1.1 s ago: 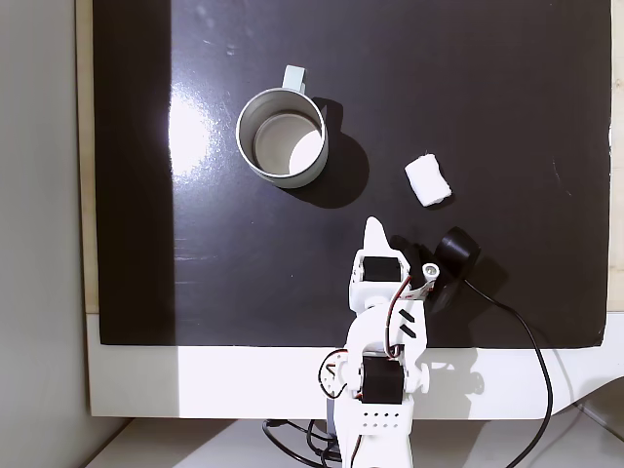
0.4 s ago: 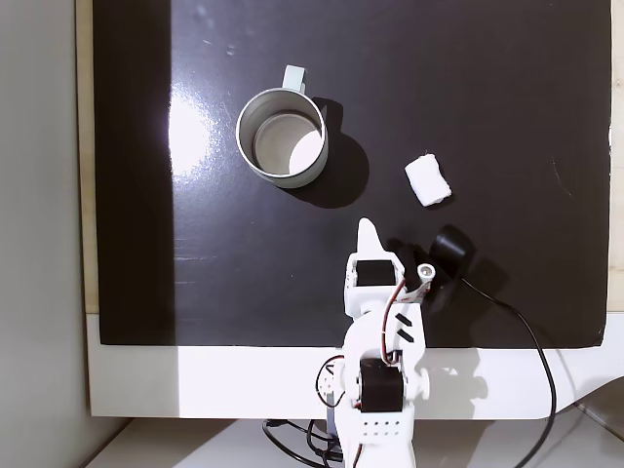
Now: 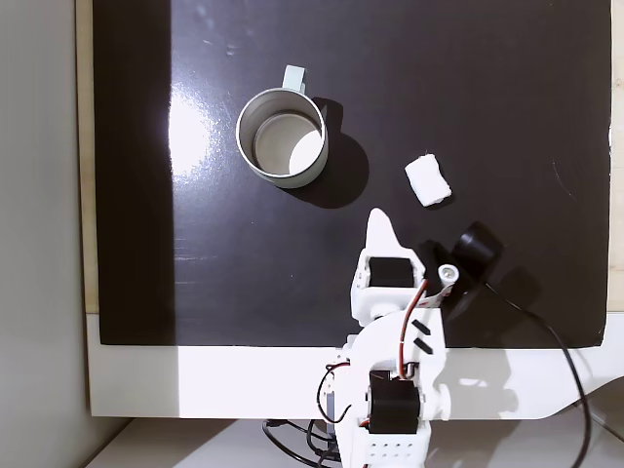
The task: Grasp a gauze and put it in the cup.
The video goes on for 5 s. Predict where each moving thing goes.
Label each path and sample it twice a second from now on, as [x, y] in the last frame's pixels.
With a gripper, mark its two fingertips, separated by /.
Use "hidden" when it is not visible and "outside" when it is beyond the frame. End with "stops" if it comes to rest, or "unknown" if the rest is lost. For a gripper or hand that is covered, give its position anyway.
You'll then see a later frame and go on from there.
white folded gauze: [428, 179] [428, 179] [428, 179] [428, 179] [428, 179] [428, 179] [427, 180] [419, 184] [408, 184] [392, 177] [344, 152]
gripper: [380, 209]/[380, 209] [402, 195]/[407, 189] [407, 193]/[440, 160] [416, 191]/[452, 157] [410, 185]/[439, 152] [415, 200]/[442, 169] [424, 202]/[447, 176] [420, 198]/[429, 188] [416, 198]/[421, 191] [415, 192]/[420, 184] [359, 161]/[363, 152]

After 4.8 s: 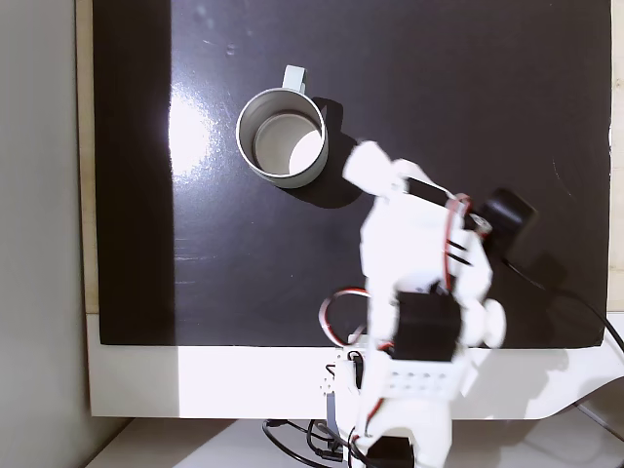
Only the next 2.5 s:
white folded gauze: [372, 171] [301, 124] [278, 117] [270, 127] hidden hidden
gripper: [386, 177]/[391, 169] [320, 131]/[323, 121] [296, 125]/[297, 115] [288, 136]/[288, 127] [287, 142]/[292, 100] [287, 143]/[293, 88]

